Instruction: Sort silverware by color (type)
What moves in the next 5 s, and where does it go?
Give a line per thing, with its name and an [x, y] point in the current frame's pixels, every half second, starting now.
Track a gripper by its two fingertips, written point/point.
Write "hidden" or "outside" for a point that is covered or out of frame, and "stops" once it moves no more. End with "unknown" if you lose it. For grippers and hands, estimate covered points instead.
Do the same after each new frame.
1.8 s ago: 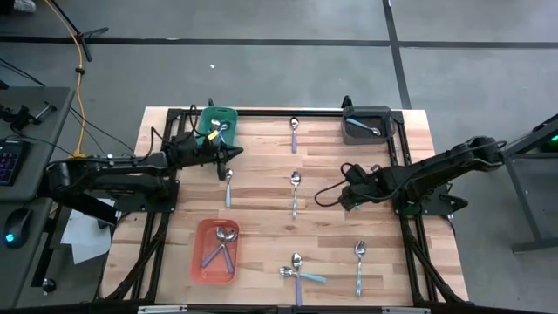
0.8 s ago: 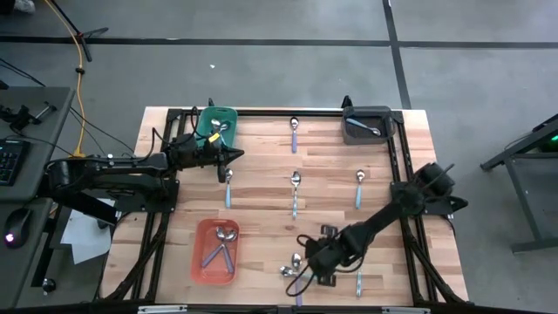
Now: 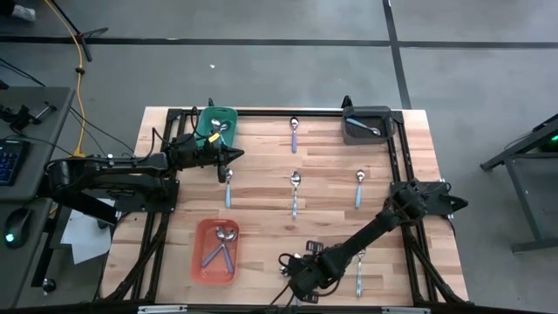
blue-handled spoon: [303, 275] [303, 275] hidden hidden [364, 128] stops
robot's right gripper: [304, 278]/[305, 271] [303, 271]/[303, 270] [316, 213]/[316, 213] [356, 145]/[356, 145] [367, 118]/[367, 118] [364, 128]/[364, 127] [366, 126]/[368, 122] [353, 122]/[356, 118] [339, 155]/[339, 155] [344, 169]/[348, 167] [300, 144]/[306, 141]

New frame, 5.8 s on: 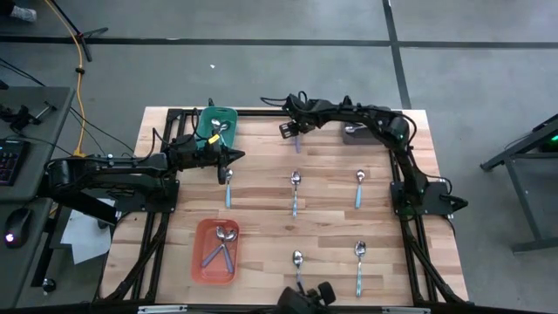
purple-handled spoon: [296, 134] [302, 136] [295, 140] [284, 145] [273, 152] [266, 170] [261, 174] [260, 176] [259, 178] [247, 199] [232, 224]
robot's left gripper: [245, 154]/[245, 154] [245, 154]/[245, 154] [245, 154]/[245, 154] [245, 156]/[245, 156] [245, 156]/[246, 157] [249, 162]/[249, 170] [263, 171]/[262, 184] [269, 177]/[268, 180] [266, 181]/[266, 184] [241, 205]/[241, 207] [219, 245]/[220, 246]
robot's right gripper: [293, 132]/[300, 129] [302, 138]/[305, 136] [301, 138]/[301, 138] [282, 143]/[282, 143] [272, 154]/[272, 154] [265, 169]/[265, 169] [260, 174]/[260, 174] [260, 174]/[260, 173] [263, 172]/[264, 164] [281, 158]/[281, 158] [291, 169]/[291, 169]

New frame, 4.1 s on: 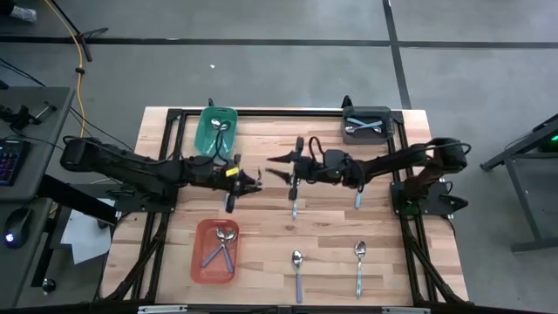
purple-handled spoon: [259, 179] [244, 204] [229, 229] [214, 254] [211, 253] [210, 253] [214, 251] stops
robot's left gripper: [262, 185]/[262, 187] [235, 214]/[235, 217] [216, 249]/[217, 251] [211, 253]/[213, 255] [213, 250]/[215, 257] [233, 237]/[233, 237] [234, 230]/[234, 230] [229, 228]/[229, 228] [248, 220]/[248, 220] [256, 200]/[256, 200] [257, 193]/[257, 193]
robot's right gripper: [266, 169]/[267, 161] [284, 160]/[284, 159] [291, 171]/[291, 171] [293, 178]/[293, 178] [300, 183]/[300, 183] [304, 187]/[304, 187] [306, 187]/[306, 187] [308, 192]/[311, 187] [304, 194]/[311, 187] [296, 190]/[304, 185] [290, 187]/[296, 183]

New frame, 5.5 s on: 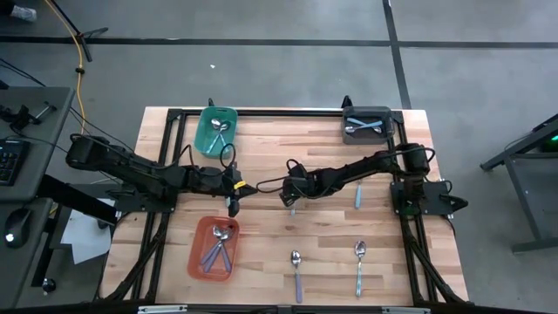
teal-handled spoon: [293, 192] [291, 190] [289, 188] [284, 187] [277, 187] [269, 186] [265, 185] [264, 172] [227, 134] [218, 128] [219, 133]
robot's left gripper: [257, 191]/[257, 191] [258, 190]/[258, 190] [258, 188]/[258, 188] [259, 185]/[259, 185] [262, 186]/[262, 192] [273, 182]/[273, 193] [281, 188]/[281, 194] [278, 181]/[278, 181] [229, 137]/[229, 138] [218, 129]/[218, 130] [217, 134]/[218, 135]
robot's right gripper: [291, 188]/[297, 184] [293, 188]/[295, 186] [286, 184]/[287, 184] [274, 171]/[274, 171] [260, 174]/[260, 174] [269, 180]/[269, 180] [269, 183]/[269, 183] [271, 175]/[273, 170] [281, 164]/[282, 161] stops

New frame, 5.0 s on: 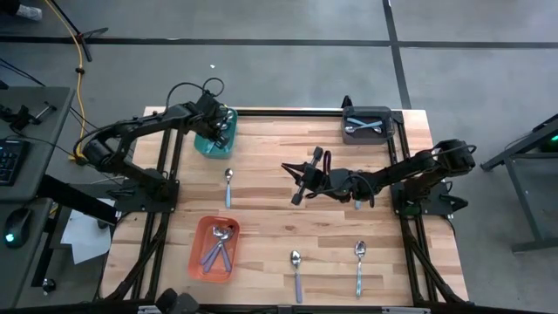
blue-handled spoon: [359, 188] [359, 188] [359, 188] hidden [359, 188] [359, 188] [356, 180] [361, 145] [368, 126] [368, 128] hidden
robot's left gripper: [217, 134]/[218, 135] [215, 132]/[218, 134] [226, 125]/[228, 128] [247, 148]/[247, 148] [248, 157]/[249, 158] [250, 167]/[251, 167] stops
robot's right gripper: [282, 165]/[282, 165] [286, 172]/[286, 172] [314, 176]/[314, 176] [344, 178]/[345, 177] [354, 177]/[362, 175] [355, 185]/[362, 185] [352, 175]/[353, 175] [350, 150]/[350, 150] [362, 114]/[362, 114] [362, 128]/[362, 128] [360, 123]/[362, 119]

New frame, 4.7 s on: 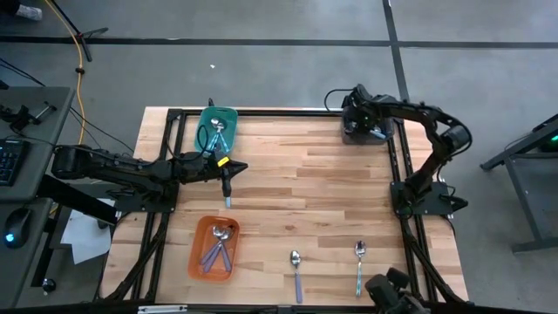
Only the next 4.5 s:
purple-handled spoon: [297, 276] [297, 276] [297, 276] [297, 276] [297, 276] [297, 271] [298, 260] [298, 249] hidden [288, 245]
robot's right gripper: [360, 128]/[361, 127] [358, 123]/[361, 119] [332, 183]/[332, 182] [315, 237]/[317, 233] [299, 269]/[304, 261] [294, 266]/[300, 259] [297, 245]/[301, 240] [294, 244]/[298, 239] [285, 239]/[285, 239] [270, 231]/[270, 231]

